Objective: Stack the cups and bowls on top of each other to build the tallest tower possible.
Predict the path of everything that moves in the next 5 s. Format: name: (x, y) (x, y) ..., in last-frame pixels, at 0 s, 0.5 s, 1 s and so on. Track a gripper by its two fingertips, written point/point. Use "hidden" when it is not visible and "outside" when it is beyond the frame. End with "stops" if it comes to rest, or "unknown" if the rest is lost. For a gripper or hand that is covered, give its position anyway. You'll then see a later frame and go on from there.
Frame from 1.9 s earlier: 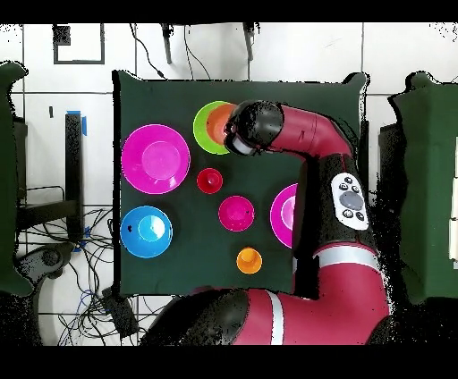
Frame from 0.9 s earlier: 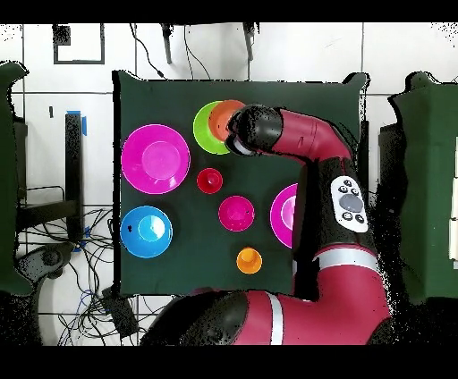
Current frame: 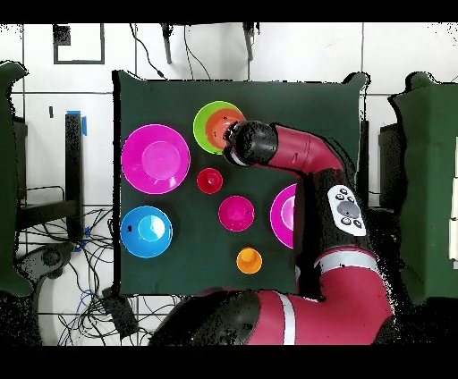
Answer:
small orange bowl: (226, 129) (225, 130) (223, 131) (220, 131) (220, 130) (221, 127) (222, 124) (222, 124) (223, 124) (225, 118) (228, 113)
gripper: (243, 140)/(243, 140) (240, 145)/(240, 145) (238, 142)/(238, 142) (236, 142)/(236, 142) (236, 141)/(236, 141) (238, 136)/(238, 136) (240, 135)/(240, 135) (240, 135)/(240, 135) (241, 135)/(241, 135) (243, 129)/(243, 129) (246, 122)/(246, 122)

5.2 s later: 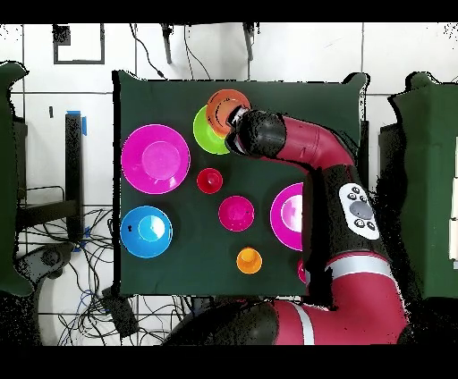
gripper: (247, 122)/(247, 122) (247, 122)/(247, 122) (249, 122)/(249, 122) (249, 122)/(249, 122) (248, 123)/(248, 123) (244, 127)/(244, 127) (241, 127)/(241, 127) (232, 123)/(243, 131) (227, 120)/(238, 128) (234, 124)/(247, 133) (260, 111)/(273, 122)

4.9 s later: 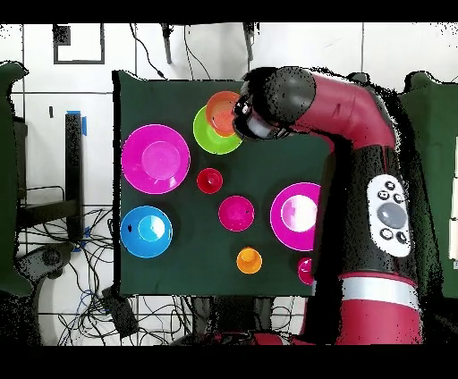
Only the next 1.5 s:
gripper: (249, 119)/(263, 128) (284, 89)/(298, 101) (315, 63)/(328, 77) (323, 61)/(336, 76)

